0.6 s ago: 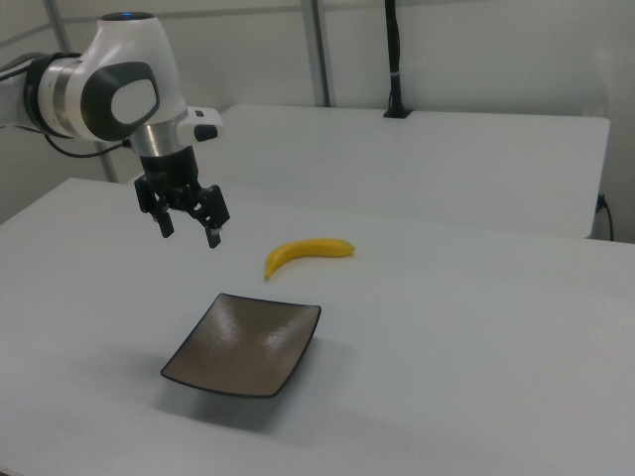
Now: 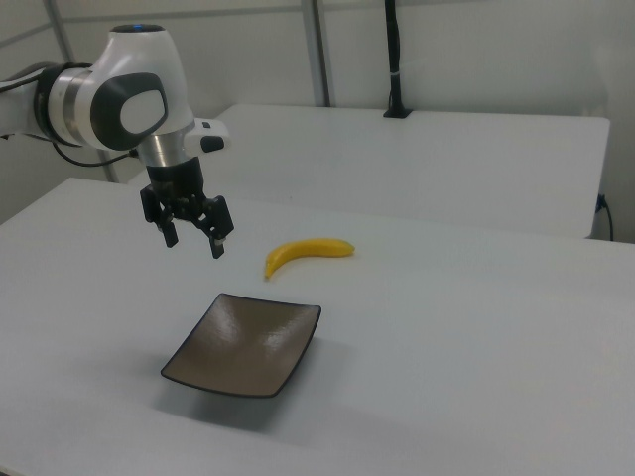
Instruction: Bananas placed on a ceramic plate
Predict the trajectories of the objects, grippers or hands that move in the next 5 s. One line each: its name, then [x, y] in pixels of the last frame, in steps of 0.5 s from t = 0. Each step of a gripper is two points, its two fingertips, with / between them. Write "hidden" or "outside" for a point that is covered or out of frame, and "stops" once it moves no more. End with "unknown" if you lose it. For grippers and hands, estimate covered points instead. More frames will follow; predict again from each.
yellow banana: [305, 250] [305, 250] [305, 250] [305, 250] [305, 250] [305, 250] [304, 248] [303, 246] [294, 239] [285, 234] [271, 271]
gripper: [217, 255]/[175, 245] [219, 257]/[177, 247] [245, 242]/[217, 221] [261, 242]/[248, 210] [279, 258]/[268, 228] [287, 267]/[276, 237] [287, 258]/[284, 247] [288, 253]/[284, 243] [283, 234]/[277, 224] [267, 243]/[259, 235] [253, 265]/[242, 259]

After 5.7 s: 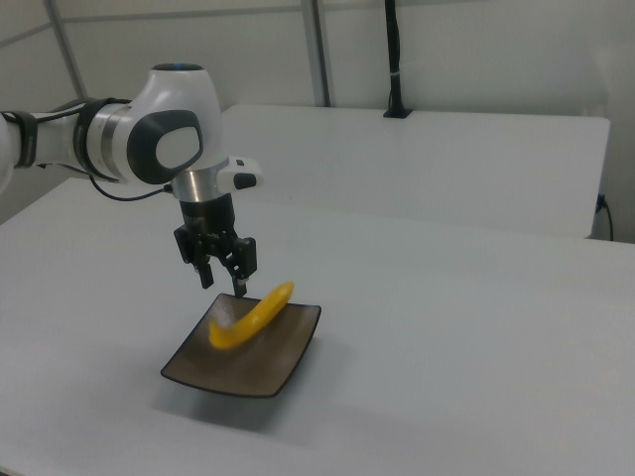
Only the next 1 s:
yellow banana: [252, 321] [253, 333] [253, 340]
gripper: [240, 294]/[211, 287] [246, 286]/[205, 276] [210, 238]/[172, 229]

